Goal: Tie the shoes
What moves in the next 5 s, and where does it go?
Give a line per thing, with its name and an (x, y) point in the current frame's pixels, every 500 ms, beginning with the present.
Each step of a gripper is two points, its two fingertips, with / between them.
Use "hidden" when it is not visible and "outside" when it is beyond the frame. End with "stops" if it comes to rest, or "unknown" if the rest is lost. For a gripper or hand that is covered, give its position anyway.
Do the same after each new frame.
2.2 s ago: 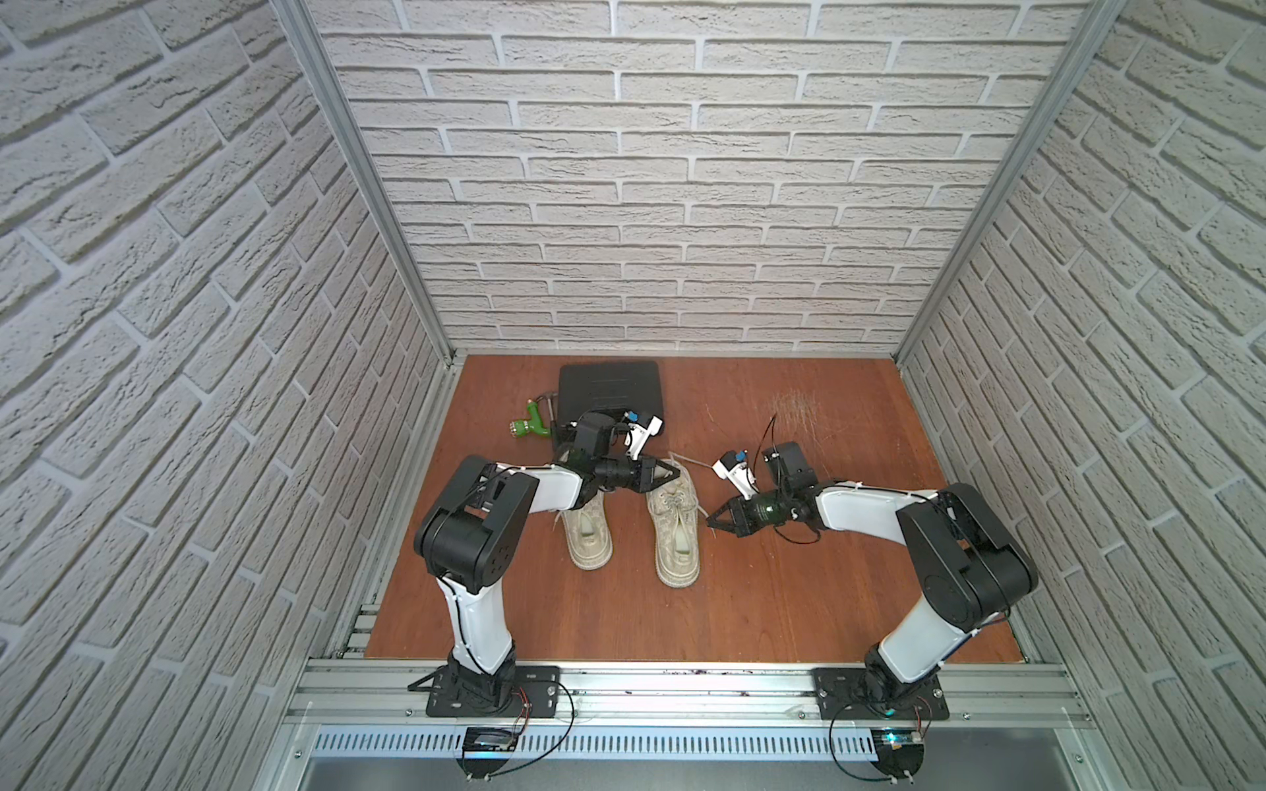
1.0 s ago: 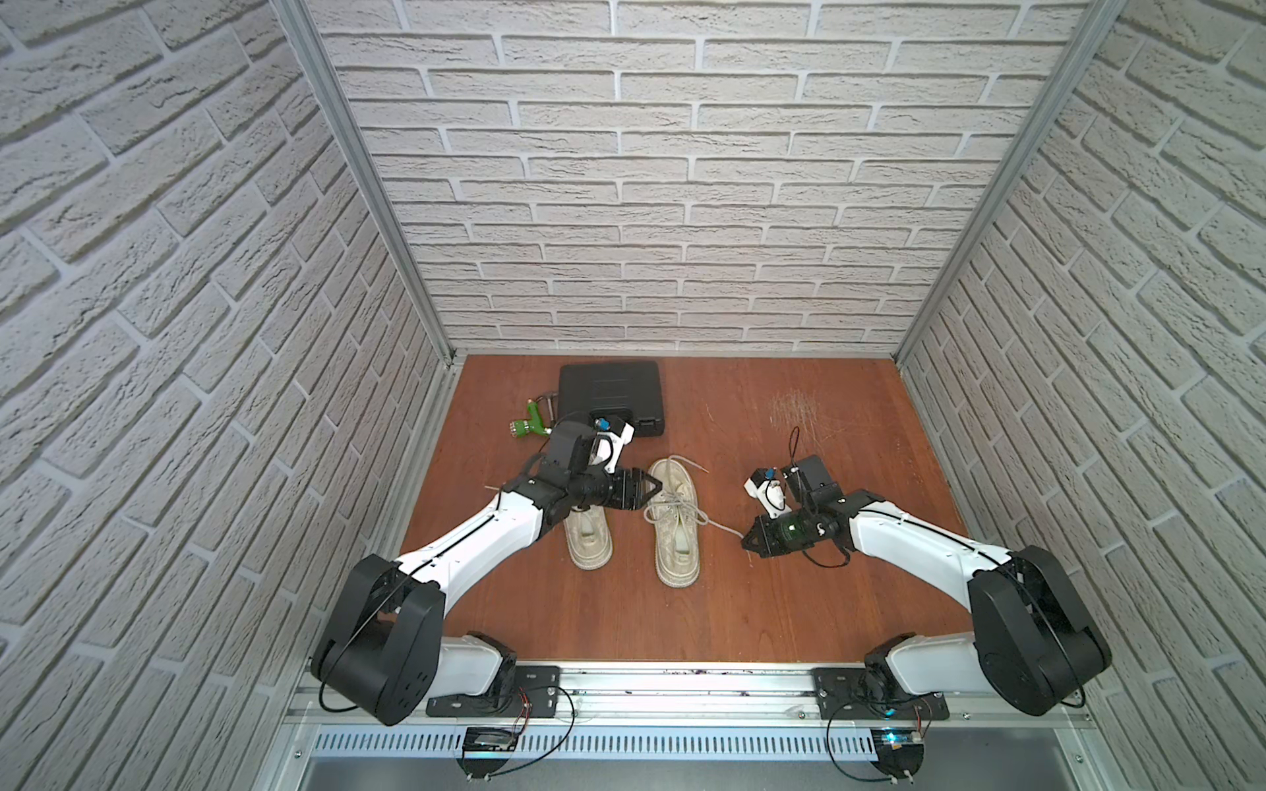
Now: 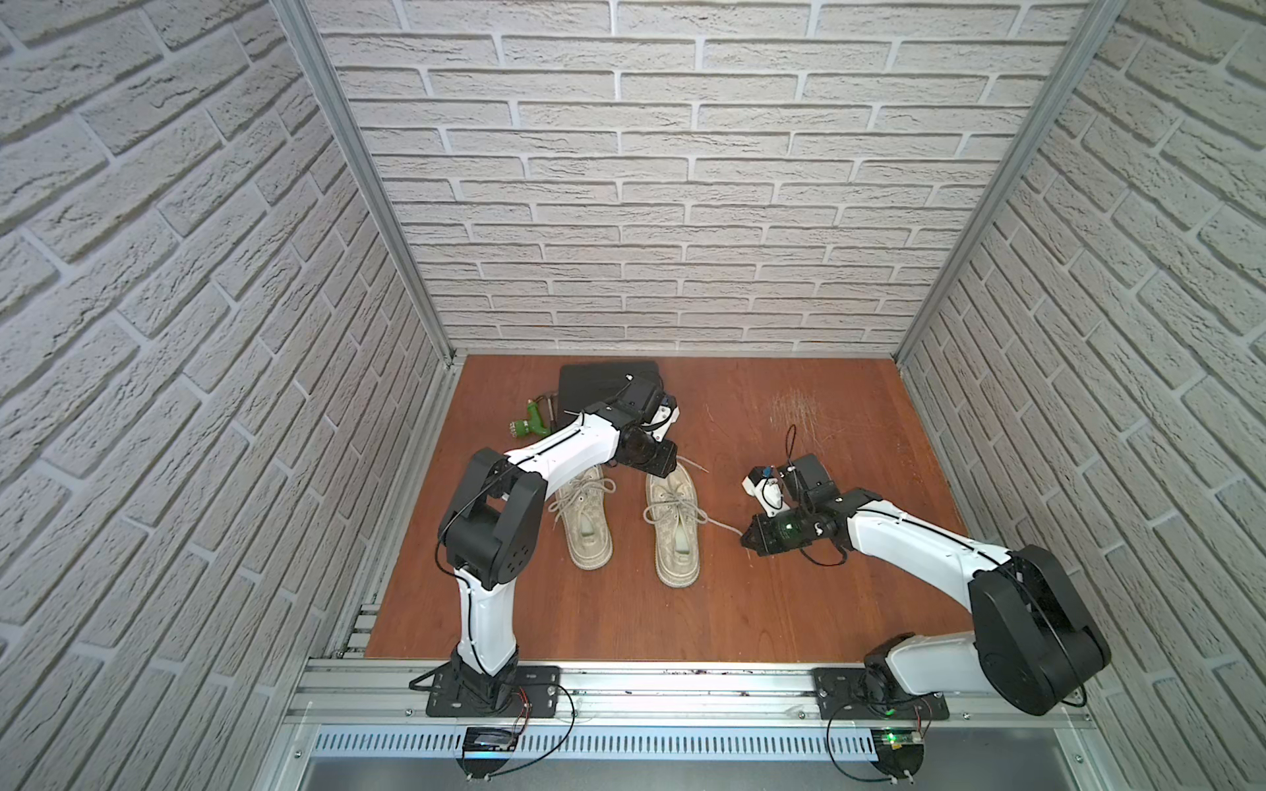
robot's left gripper: (657, 461)/(676, 468) (665, 460)/(676, 465) (669, 461)/(670, 461) (633, 458)/(635, 459) (581, 479)/(582, 479) (573, 478)/(574, 478) (605, 458)/(606, 458) (609, 451)/(610, 451) stops
robot's right gripper: (743, 543)/(743, 543) (743, 543)/(743, 543) (743, 540)/(744, 540) (755, 506)/(755, 506) (800, 513)/(800, 513) (813, 519)/(813, 519) (776, 482)/(802, 482) (710, 492)/(733, 476) (668, 503)/(683, 481) (644, 514)/(656, 497) (646, 506)/(649, 502)

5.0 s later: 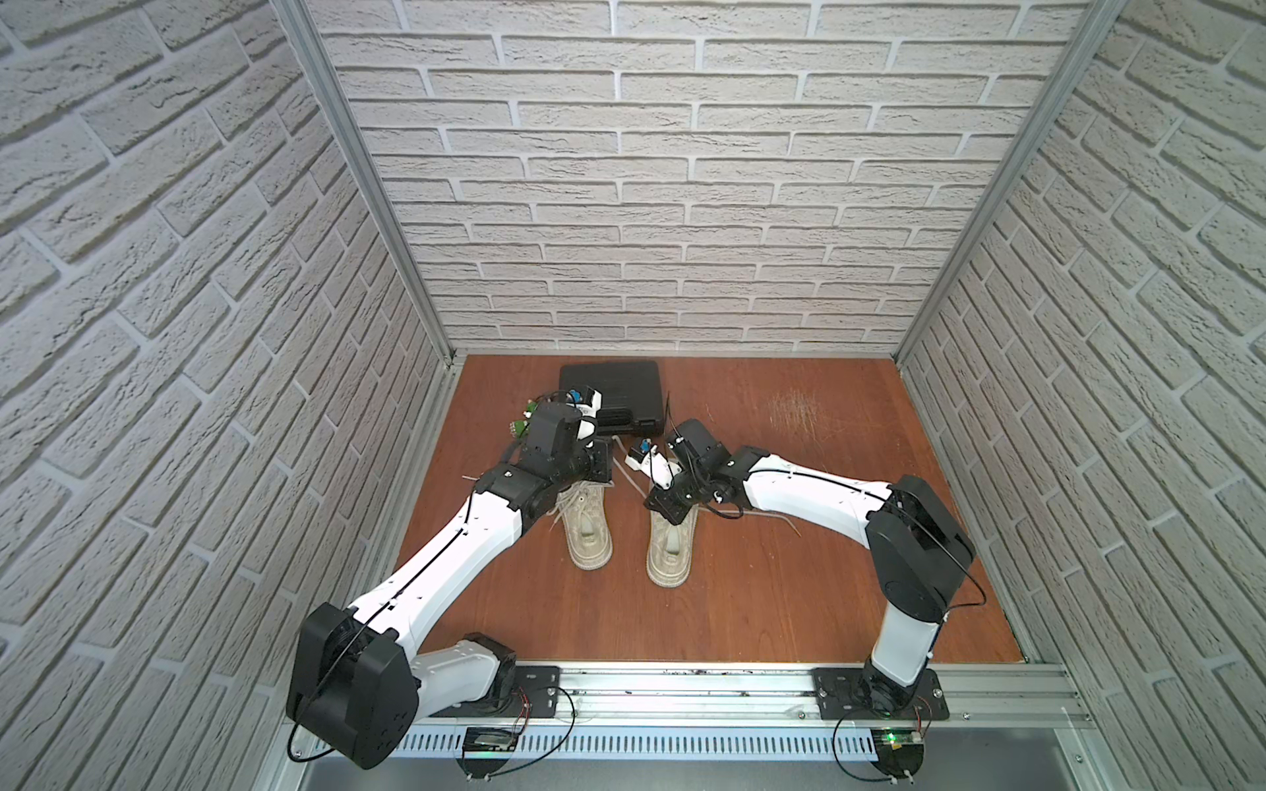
robot's left gripper: (609, 445)/(610, 445) (612, 470)/(613, 471) (625, 506)/(635, 507) (612, 485)/(634, 487) (659, 480)/(673, 479) (668, 482)/(679, 481) (673, 486)/(680, 485) stops
robot's right gripper: (646, 506)/(649, 502) (668, 498)/(669, 498) (673, 499)/(673, 498) (674, 497)/(674, 497) (674, 499)/(674, 498) (676, 498)/(677, 498) (676, 497)/(677, 497) (692, 504)/(707, 494) (763, 498)/(791, 494) (765, 521)/(794, 518) (768, 520)/(790, 518)

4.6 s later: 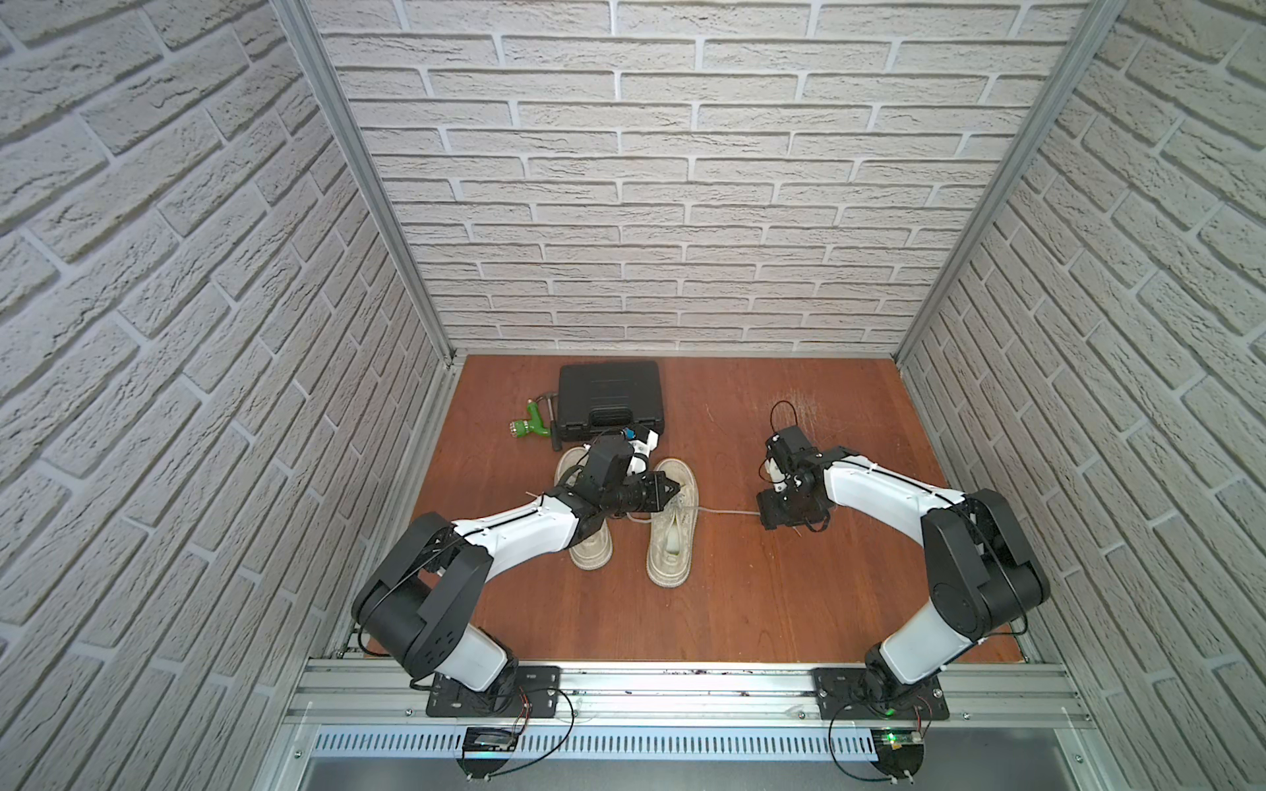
beige shoelace: (700, 510) (699, 509) (690, 500) (663, 484) (665, 493) (667, 501) stops
robot's left gripper: (677, 488)/(678, 488) (677, 488)/(678, 488) (676, 492)/(677, 492) (678, 487)/(679, 487) (677, 490)/(678, 490) (678, 487)/(679, 487) (678, 480)/(679, 481) (660, 475)/(674, 476) (620, 446)/(642, 460) (616, 475)/(630, 493) (619, 471)/(630, 486)
robot's right gripper: (765, 521)/(793, 518) (772, 518)/(784, 517) (751, 494)/(751, 494) (642, 417)/(647, 416) (683, 431)/(703, 424) (694, 503)/(705, 494) (668, 499)/(676, 492) stops

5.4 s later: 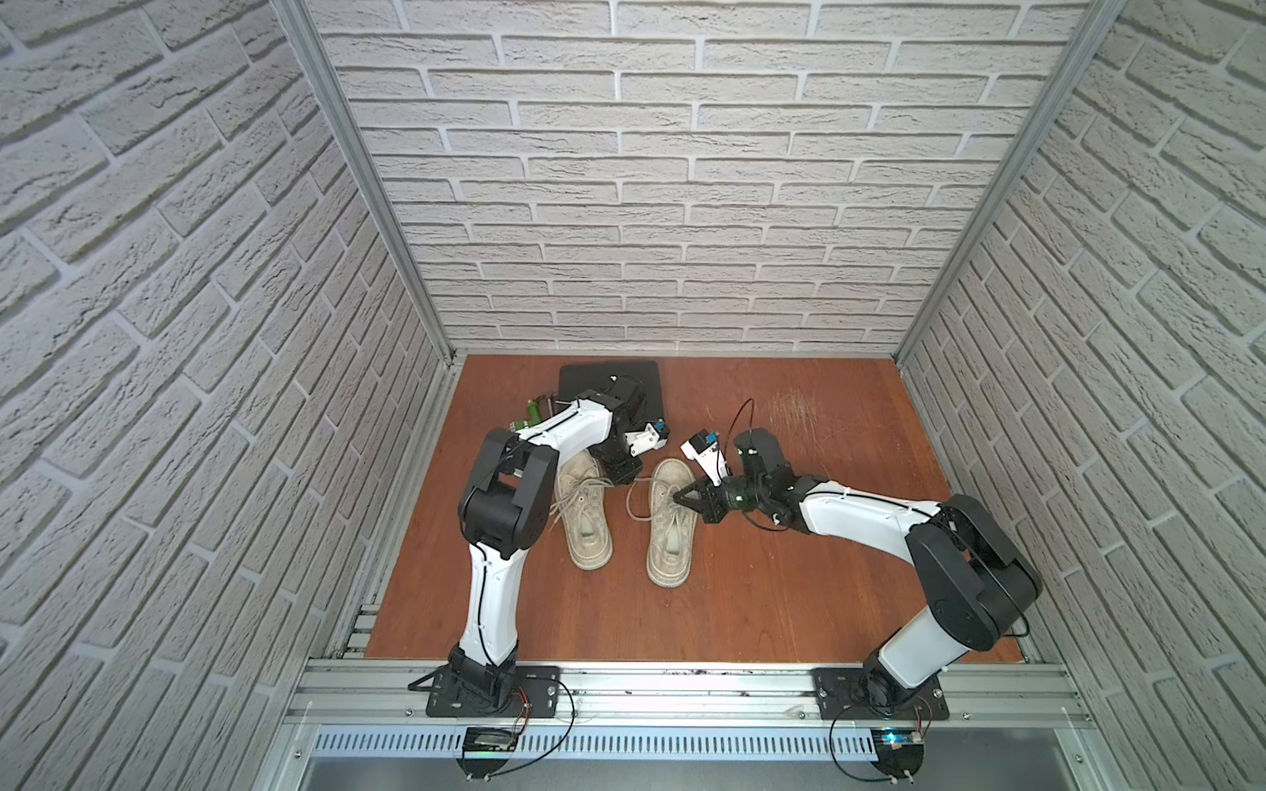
robot's left gripper: (623, 469)/(631, 482) (629, 473)/(629, 474) (625, 445)/(626, 446) (637, 484)/(637, 485) (680, 525)/(681, 526) (715, 527)/(716, 528) (715, 528)/(716, 528) (703, 521)/(704, 522) (702, 516)/(703, 516) (709, 525)/(719, 529) (673, 497)/(683, 500)

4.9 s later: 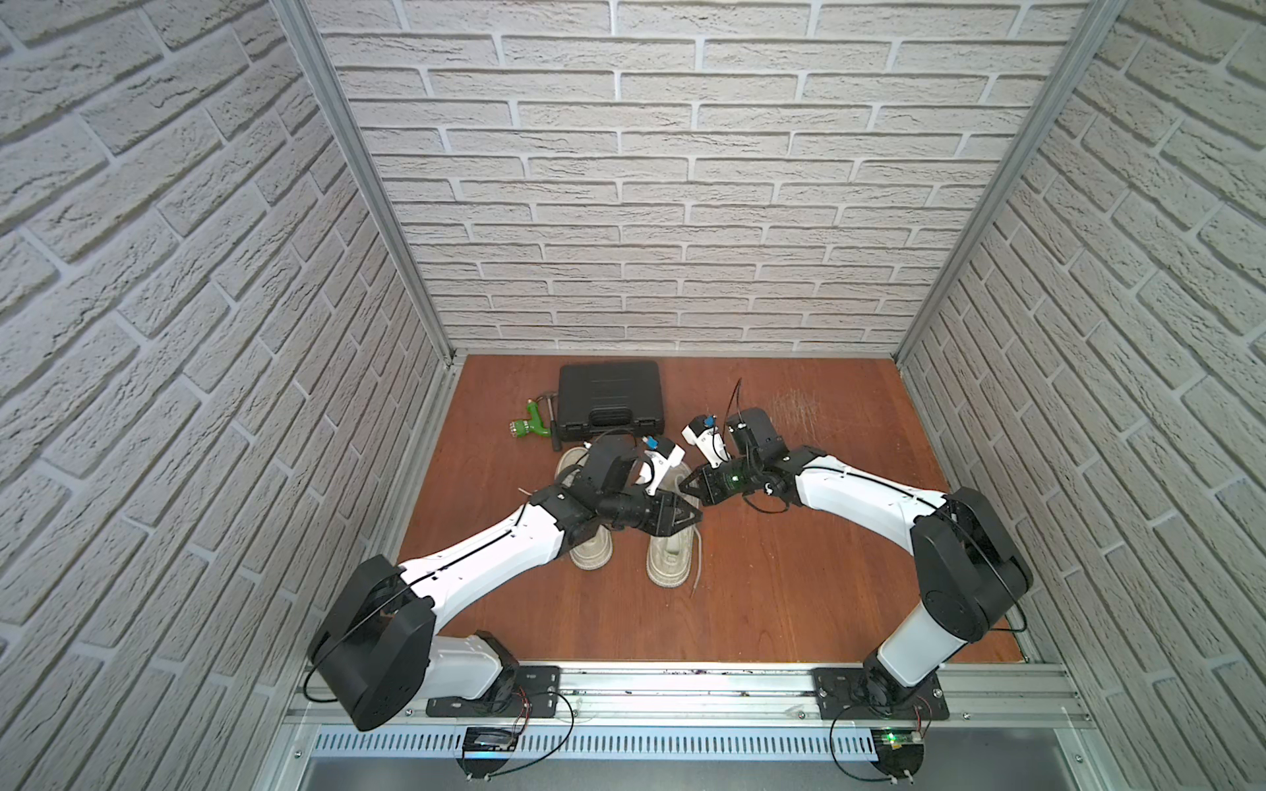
robot's left gripper: (689, 513)/(700, 517) (659, 481)/(668, 481) (676, 481)/(685, 481) (679, 477)/(685, 477) (680, 478)/(681, 478) (671, 482)/(673, 482) stops
robot's right gripper: (681, 489)/(681, 489) (680, 489)/(680, 489) (679, 491)/(679, 490) (678, 492)/(678, 491) (680, 496)/(688, 492) (699, 528)/(711, 524) (693, 532)/(704, 528) (695, 543)/(705, 540) (693, 540)/(702, 536) (691, 552)/(697, 549) (686, 546)/(689, 544)

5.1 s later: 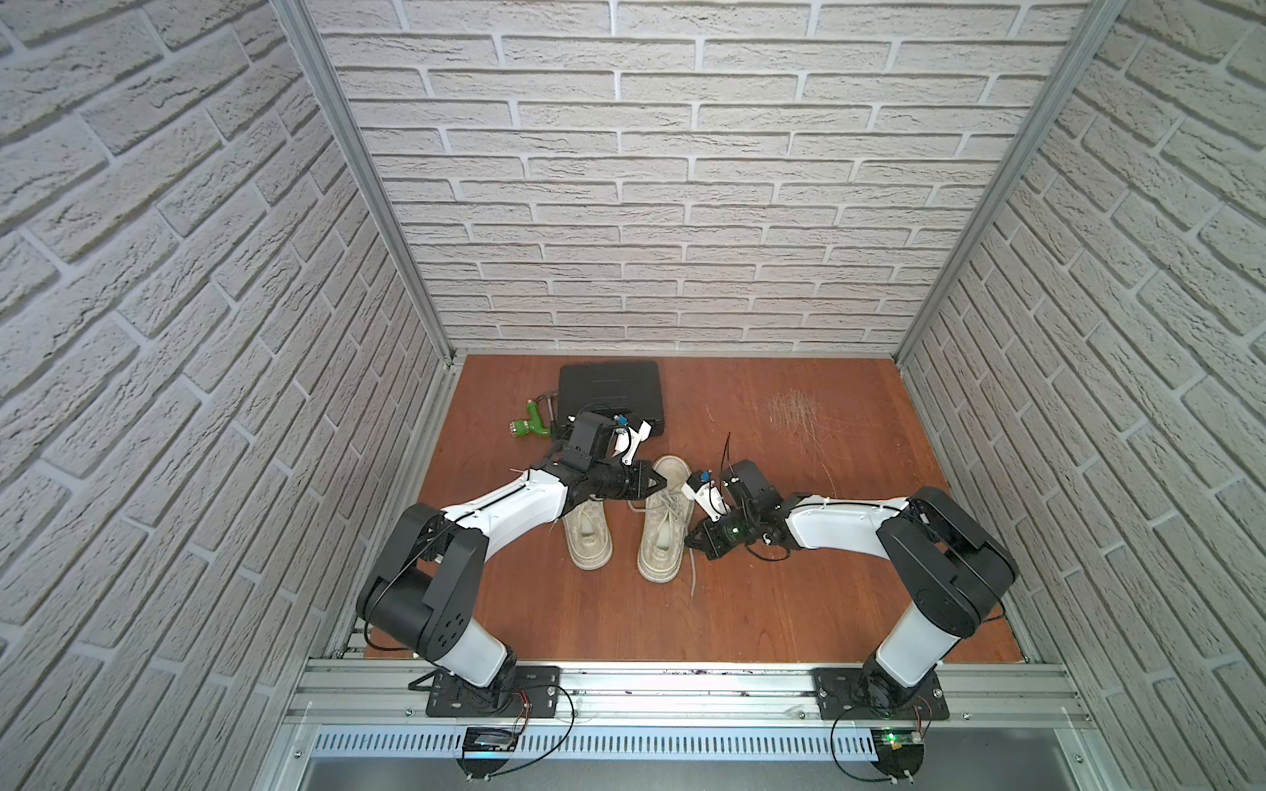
robot's left gripper: (664, 484)/(665, 484) (664, 487)/(665, 487) (671, 506)/(673, 506) (680, 518)/(681, 518) (686, 522)/(688, 523) (684, 524)/(692, 526) (657, 489)/(667, 491) (659, 497)/(668, 497) (667, 501)/(673, 501) (676, 499)/(677, 499) (679, 502)/(680, 502)
robot's right gripper: (686, 544)/(686, 544) (696, 529)/(696, 529) (708, 524)/(708, 524) (695, 503)/(695, 503) stops

